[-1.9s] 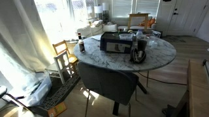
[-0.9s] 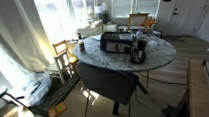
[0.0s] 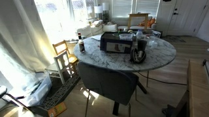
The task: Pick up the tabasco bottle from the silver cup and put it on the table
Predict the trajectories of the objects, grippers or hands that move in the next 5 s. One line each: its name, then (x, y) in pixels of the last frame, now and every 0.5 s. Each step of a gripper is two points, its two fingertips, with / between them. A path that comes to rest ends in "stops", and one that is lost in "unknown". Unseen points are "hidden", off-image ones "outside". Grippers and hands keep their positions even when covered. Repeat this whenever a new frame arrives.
gripper: (167, 2)/(166, 2) outside outside (139, 6)/(134, 5) (134, 17)/(128, 18) (133, 18)/(127, 18) (132, 19)/(126, 20) (128, 22)/(122, 24) (125, 26)/(119, 27) (123, 29)/(118, 30) (122, 30)/(118, 31)

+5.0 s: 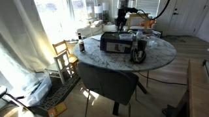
green tabasco bottle: (118, 40) (117, 37) (118, 28) (117, 19) (112, 20) (111, 29) (109, 38) (104, 44) (102, 47) stops
gripper: (122, 30)/(118, 31) (120, 29)/(118, 29) (121, 18)/(119, 18) (120, 6)/(118, 6) (114, 6)/(113, 6) (113, 17)/(112, 17) (108, 27)/(108, 28) (104, 33)/(104, 35) (102, 37)/(103, 38) (103, 32)/(104, 35) (116, 19)/(114, 21)

